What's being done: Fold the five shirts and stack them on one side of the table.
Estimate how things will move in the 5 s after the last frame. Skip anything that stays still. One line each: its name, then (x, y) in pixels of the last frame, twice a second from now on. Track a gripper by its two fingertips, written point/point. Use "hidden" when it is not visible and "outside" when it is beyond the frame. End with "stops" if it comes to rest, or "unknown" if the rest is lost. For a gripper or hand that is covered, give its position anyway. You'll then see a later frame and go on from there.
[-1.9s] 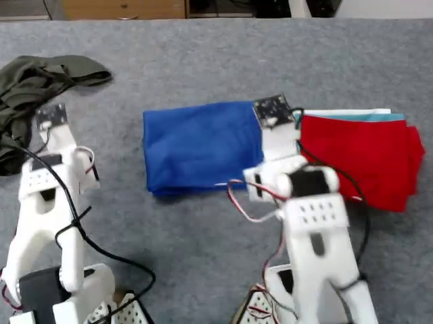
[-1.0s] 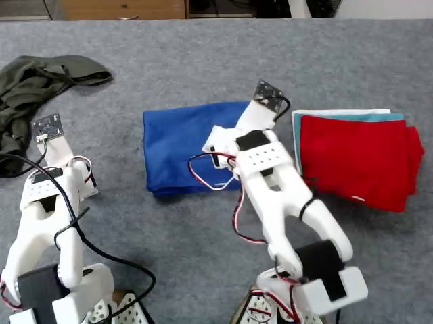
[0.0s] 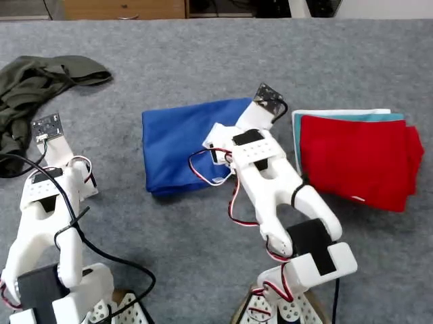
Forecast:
blue folded shirt: (204, 145) (205, 136) (246, 124) (305, 125) (343, 131) (358, 133) (372, 135) (375, 152) (376, 163) (370, 159) (371, 161)
right gripper: (242, 160)/(247, 163) (247, 141)/(252, 144) (278, 116)/(283, 118) (334, 111)/(339, 113) (379, 117)/(384, 120) (399, 123)/(404, 126) (414, 128)/(419, 130) (415, 140)/(424, 144) (374, 132)/(387, 137) (333, 136)/(343, 139) (355, 125)/(364, 129)

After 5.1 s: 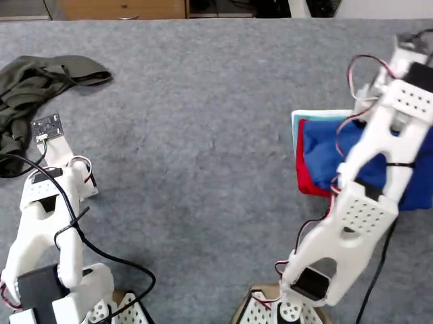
dark green printed shirt: (32, 100) (32, 100) (32, 100) (32, 100) (32, 100) (32, 100) (32, 100) (32, 100) (32, 100) (35, 94) (43, 89)
left gripper: (80, 189)/(70, 190) (80, 189)/(70, 190) (80, 189)/(70, 190) (80, 189)/(70, 191) (80, 190)/(70, 191) (80, 190)/(70, 192) (70, 187)/(60, 189) (28, 172)/(18, 177) outside (9, 136)/(3, 140) (15, 99)/(9, 101)
right gripper: (363, 122)/(371, 126) (384, 120)/(392, 124) (401, 119)/(409, 123) outside outside (407, 163)/(414, 167) (392, 159)/(401, 163) (366, 107)/(380, 110) (323, 99)/(338, 101) (315, 99)/(330, 100) (315, 99)/(330, 100)

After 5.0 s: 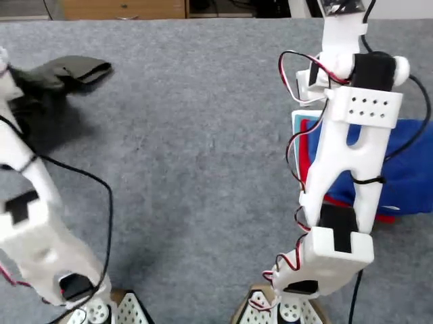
dark green printed shirt: (43, 89) (99, 148) (133, 183) (133, 183) (135, 182) (148, 180) (175, 186) (175, 186) (172, 188) (159, 175) (132, 106)
left gripper: (15, 99)/(9, 101) (94, 147)/(80, 152) (95, 179)/(78, 187) (25, 192)/(12, 204) (22, 206)/(9, 217) (47, 202)/(32, 215) (111, 211)/(91, 220) (115, 215)/(97, 224) (108, 214)/(97, 220) (84, 193)/(78, 197) (8, 111)/(3, 116)
right gripper: (315, 99)/(330, 100) (306, 98)/(321, 99) (248, 115)/(263, 113) (157, 156)/(171, 149) (153, 169)/(158, 165) (207, 154)/(212, 152) (249, 161)/(257, 159) (189, 132)/(206, 126) (171, 137)/(181, 132) (150, 119)/(155, 115) (134, 30)/(141, 26)

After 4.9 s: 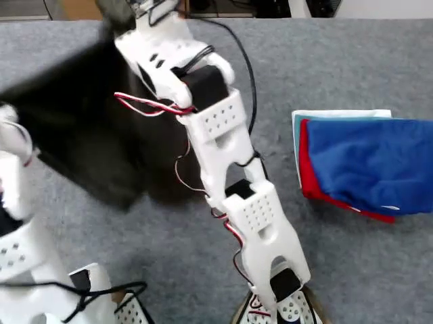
dark green printed shirt: (114, 115) (206, 71) (122, 71) (59, 86) (93, 138) (112, 165) (118, 175) (126, 178) (135, 179) (134, 180) (128, 181)
left gripper: (8, 111)/(3, 116) outside outside outside (31, 180)/(14, 189) (31, 170)/(13, 178) (33, 136)/(15, 148) (44, 113)/(29, 130) (62, 105)/(49, 126) (53, 133)/(48, 137) (15, 138)/(9, 142)
right gripper: (126, 32)/(132, 28) (169, 20)/(177, 16) (89, 40)/(97, 35) (37, 59)/(43, 54) (109, 91)/(114, 86) (163, 139)/(169, 135) (189, 177)/(195, 174) (213, 173)/(222, 169) (239, 147)/(254, 140) (209, 132)/(223, 126) (211, 123)/(225, 117)

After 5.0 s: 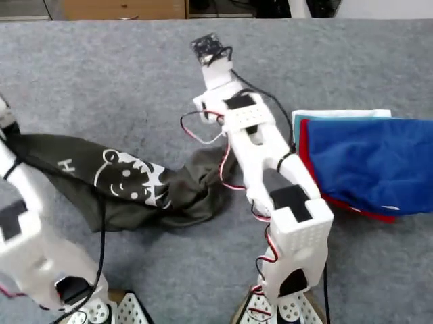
dark green printed shirt: (128, 181) (125, 187) (123, 194) (123, 190) (137, 148) (138, 141) (122, 169) (118, 174) (118, 177) (118, 180) (124, 200)
left gripper: (15, 138)/(9, 142) outside outside outside (21, 185)/(17, 188) (20, 169)/(15, 172) outside outside outside outside outside
right gripper: (211, 123)/(225, 117) (180, 149)/(191, 144) (149, 175)/(157, 170) (132, 183)/(137, 178) (159, 126)/(164, 122) (155, 105)/(162, 100) (146, 131)/(160, 122) (127, 148)/(141, 139) (166, 155)/(173, 151) (169, 159)/(175, 155) (180, 216)/(189, 208)

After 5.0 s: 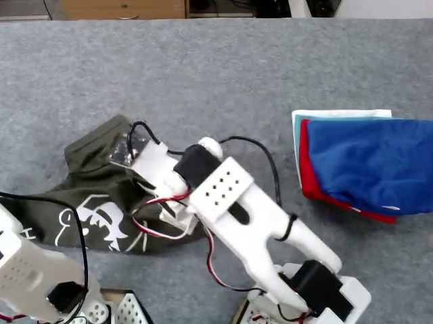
dark green printed shirt: (124, 200) (127, 200) (127, 200) (142, 194) (147, 202) stops
left gripper: outside outside (9, 211)/(1, 223) (8, 209)/(1, 220) (14, 198)/(1, 217) (11, 200)/(1, 217) (9, 204)/(3, 218) (15, 216)/(8, 221) stops
right gripper: (180, 216)/(189, 208) (155, 190)/(167, 180) (131, 171)/(142, 163) (188, 150)/(194, 147) (212, 171)/(222, 167) (187, 153)/(198, 148) (166, 138)/(178, 131) (162, 133)/(175, 126) (161, 138)/(173, 131) (159, 145)/(171, 138) (160, 147)/(172, 140)

